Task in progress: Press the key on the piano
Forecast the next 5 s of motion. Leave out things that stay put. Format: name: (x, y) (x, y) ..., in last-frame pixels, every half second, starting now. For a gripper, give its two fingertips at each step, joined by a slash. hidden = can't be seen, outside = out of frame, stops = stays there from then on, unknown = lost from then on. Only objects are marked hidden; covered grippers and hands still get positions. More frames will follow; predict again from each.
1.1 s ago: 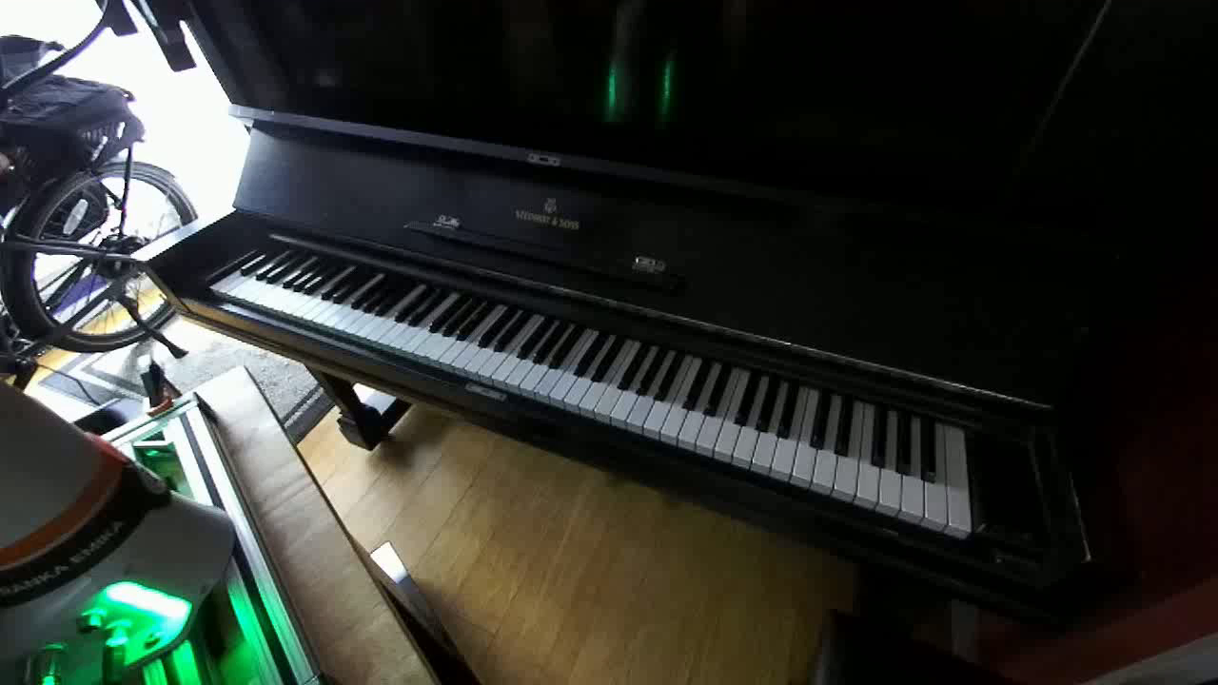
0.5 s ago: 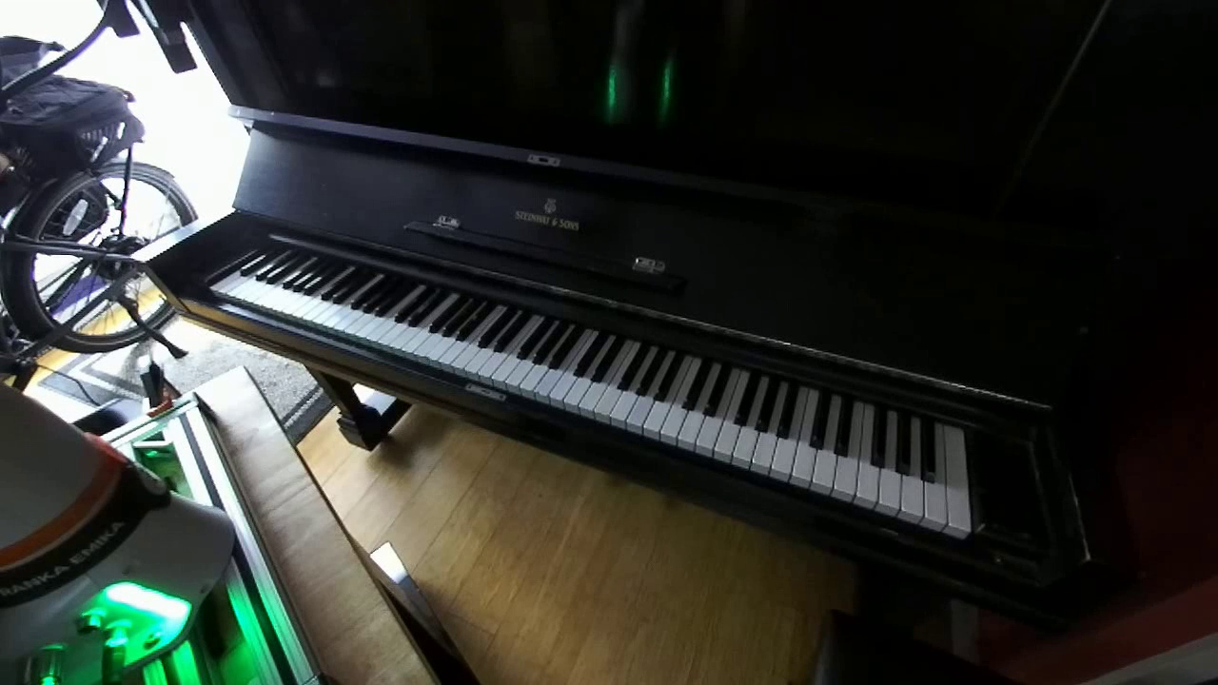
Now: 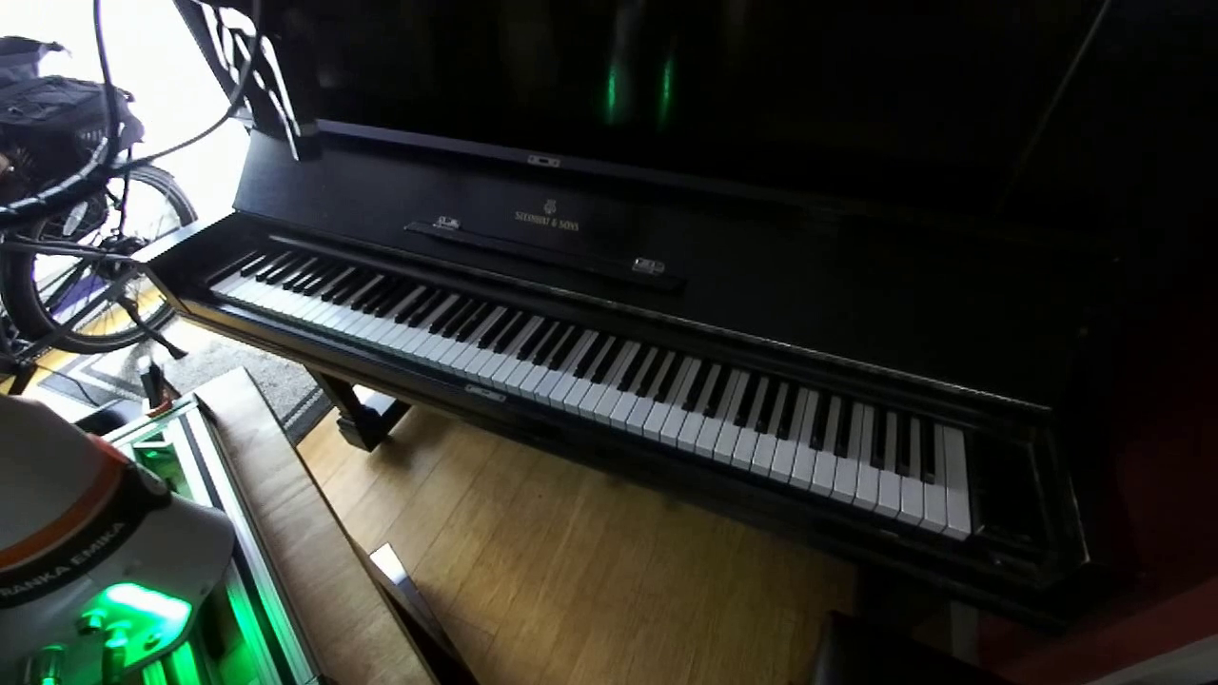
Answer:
gripper: (312, 159)/(273, 128) (448, 252)/(399, 222) (464, 263)/(415, 232) (533, 281)/(475, 264) (592, 345)/(527, 334) (609, 369)/(545, 358) (624, 370)/(563, 362) (632, 386)/(609, 384) (632, 397)/(632, 397) (640, 404)/(639, 404) (642, 412)/(641, 412)

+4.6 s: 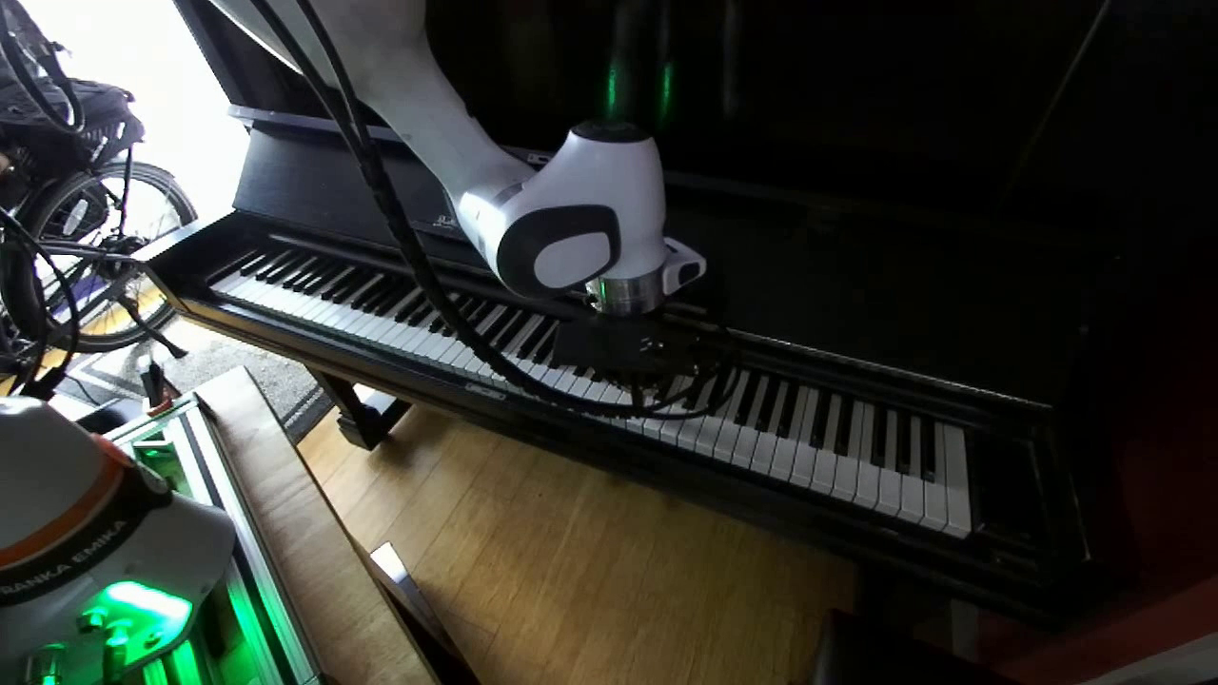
gripper: (641, 406)/(640, 406) (642, 413)/(641, 413) (643, 416)/(643, 416) (643, 417)/(642, 417) (641, 421)/(640, 421) (641, 421)/(640, 421) (645, 414)/(644, 414) (661, 394)/(649, 394) (684, 369)/(633, 368) (690, 322)/(620, 326) (686, 268)/(613, 281)

